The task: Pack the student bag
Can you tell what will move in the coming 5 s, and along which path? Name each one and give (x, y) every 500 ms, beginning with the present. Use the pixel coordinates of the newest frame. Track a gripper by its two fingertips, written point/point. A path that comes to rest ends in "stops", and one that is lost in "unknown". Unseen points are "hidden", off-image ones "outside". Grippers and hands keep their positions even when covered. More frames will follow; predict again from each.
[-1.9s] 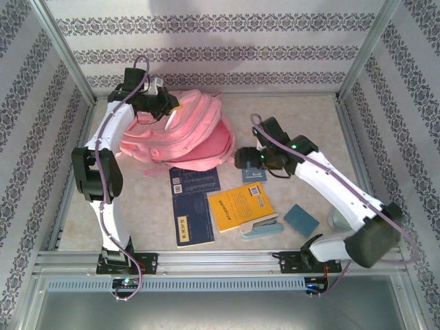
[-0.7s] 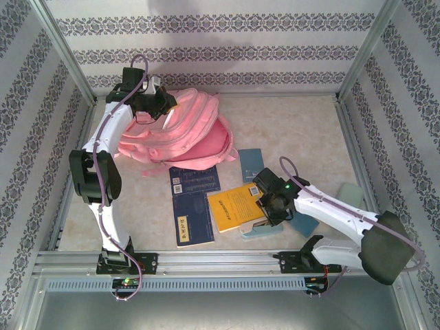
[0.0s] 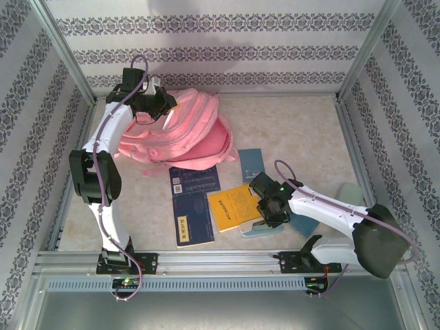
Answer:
pink backpack: (177, 131) (177, 131) (180, 131) (193, 132) (201, 132) (192, 130) (179, 129) (174, 133) (170, 137) (167, 140) (167, 140)
blue and cream stapler: (261, 226) (262, 203) (255, 173) (231, 138) hidden hidden hidden hidden hidden hidden hidden
teal wallet: (301, 221) (301, 221) (301, 221) (301, 221) (301, 221) (301, 221) (301, 221) (299, 219) (294, 213) (291, 210) (291, 210)
robot's left gripper: (177, 106)/(177, 105) (177, 106)/(177, 105) (178, 101)/(178, 101) (189, 97)/(189, 97) (190, 95)/(190, 95) (175, 94)/(176, 94) (160, 92)/(161, 92) (169, 115)/(169, 114) stops
robot's right gripper: (265, 214)/(268, 220) (274, 207)/(276, 210) (261, 155)/(263, 157) (221, 121)/(222, 122) (180, 120)/(189, 131) (190, 114)/(203, 127) (208, 104)/(220, 113) (275, 165)/(297, 178) (281, 200)/(299, 217) (278, 180)/(297, 197) (283, 199)/(305, 213)

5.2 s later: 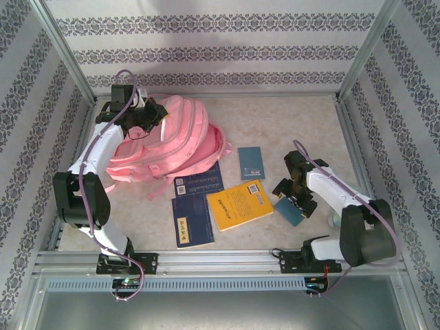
pink backpack: (167, 140) (167, 140) (174, 137) (181, 135) (190, 135) (196, 133) (195, 131) (192, 131) (181, 136) (176, 138) (176, 139)
teal wallet: (291, 210) (291, 210) (285, 187) (279, 164) (239, 137) hidden hidden (198, 151) hidden hidden hidden
robot's left gripper: (168, 114)/(168, 114) (168, 114)/(168, 113) (169, 114)/(169, 114) (176, 101)/(176, 101) (186, 101)/(186, 101) (188, 95)/(188, 95) (188, 95)/(188, 94) (179, 92)/(179, 92) (169, 101)/(169, 101) (176, 109)/(176, 108) (177, 109)/(177, 109)
robot's right gripper: (281, 198)/(301, 213) (282, 200)/(297, 211) (292, 198)/(295, 200) (284, 161)/(284, 162) (249, 124)/(250, 124) (209, 126)/(210, 127) (184, 119)/(197, 130) (198, 115)/(213, 125) (268, 122)/(293, 133) (336, 168)/(357, 184) (334, 181)/(353, 197)

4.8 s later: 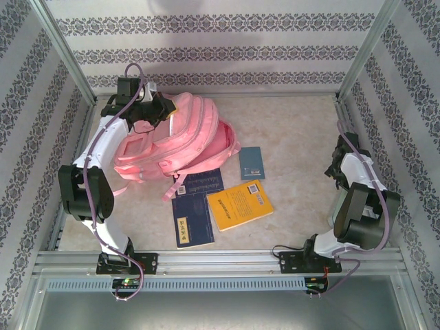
pink backpack: (176, 139) (176, 139) (176, 139) (176, 139) (176, 139) (178, 139) (185, 140) (191, 141) (191, 140) (189, 136) (188, 135)
pale green pencil case: (346, 206) (336, 201) (320, 190) (310, 183) (309, 181) (295, 172) (264, 160) (232, 148) hidden hidden hidden
robot's left gripper: (177, 109)/(177, 109) (177, 109)/(177, 109) (177, 109)/(177, 109) (177, 109)/(177, 108) (177, 109)/(177, 109) (177, 106)/(177, 105) (184, 104)/(184, 104) (188, 109)/(188, 109) (189, 103)/(189, 102) (185, 100)/(186, 100) (173, 100)/(173, 100)
robot's right gripper: (338, 178)/(358, 194) (324, 174)/(340, 191) (298, 160)/(316, 175) (300, 177)/(323, 185) (299, 179)/(315, 185) (295, 157)/(311, 164) (269, 137)/(282, 144) (226, 135)/(235, 143) (196, 123)/(206, 134) (181, 117)/(197, 128) (201, 128)/(220, 131)

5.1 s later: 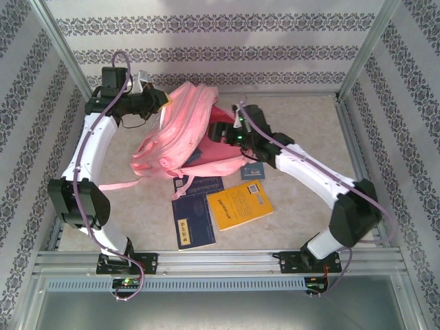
pink backpack: (188, 135) (174, 132) (169, 135) stops
small teal notebook: (251, 163) (251, 163) (251, 163) (253, 162) (260, 158) (262, 157) (262, 157) (262, 157) (265, 155) (265, 147) (265, 138)
robot's left gripper: (169, 101)/(170, 100) (158, 96)/(158, 96) (179, 109)/(179, 109) (180, 112)/(180, 112) (186, 112)/(192, 110) (233, 123)/(245, 123) (240, 143)/(250, 143) (247, 148)/(252, 147) (249, 148)/(251, 148) (246, 151)/(251, 150) (236, 136)/(246, 133)
robot's right gripper: (211, 129)/(230, 133) (242, 138)/(261, 141) (224, 163)/(239, 167) (232, 170)/(245, 173) (256, 161)/(269, 166) (272, 153)/(280, 164) (273, 158)/(281, 170) (273, 159)/(279, 170) (270, 155)/(274, 161) (271, 150)/(272, 152) (273, 140)/(275, 142)

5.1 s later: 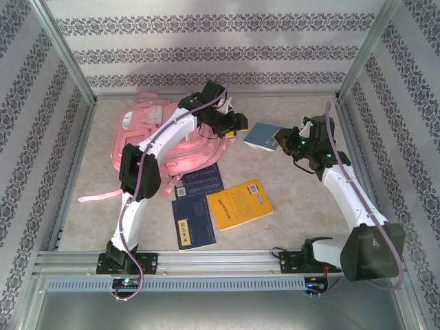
small teal notebook: (265, 137) (261, 129) (263, 126) (263, 127) (241, 144) (245, 156) (242, 156) (234, 156) (235, 150) (243, 139) (243, 129)
robot's left gripper: (236, 134)/(247, 130) (245, 131)/(251, 124) (245, 118)/(247, 116) (245, 112)/(246, 111) (245, 104)/(245, 103) (234, 117)/(234, 117) (231, 144)/(231, 143) (229, 156)/(229, 156) (227, 153)/(228, 153) (212, 125)/(224, 120) (222, 127)/(233, 119)
robot's right gripper: (274, 136)/(275, 139) (271, 129)/(272, 131) (271, 126)/(273, 134) (265, 127)/(270, 143) (262, 121)/(264, 140) (259, 132)/(270, 148) (253, 147)/(264, 157) (247, 149)/(251, 154) (249, 147)/(250, 147) (264, 132)/(264, 132) (261, 124)/(261, 125)

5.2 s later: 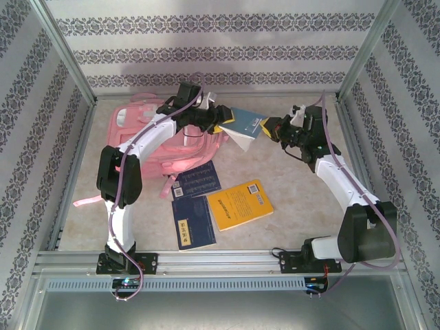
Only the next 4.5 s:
small teal notebook: (243, 126) (244, 122) (246, 116) (246, 109) (247, 107) (246, 108) (250, 116) (261, 133) (264, 142) (262, 143)
robot's left gripper: (227, 127)/(234, 120) (229, 114)/(230, 112) (230, 108)/(231, 106) (229, 102)/(230, 100) (228, 102)/(229, 100) (227, 105)/(228, 103) (224, 114)/(228, 107) (197, 114)/(208, 110) (181, 123)/(191, 121) (193, 129)/(193, 129)
robot's right gripper: (261, 124)/(261, 124) (261, 126)/(262, 128) (247, 120)/(253, 137) (245, 109)/(245, 127) (256, 103)/(253, 116) (259, 109)/(257, 117) (264, 115)/(264, 117) (276, 139)/(277, 141) (274, 141)/(276, 142) (271, 143)/(272, 144)

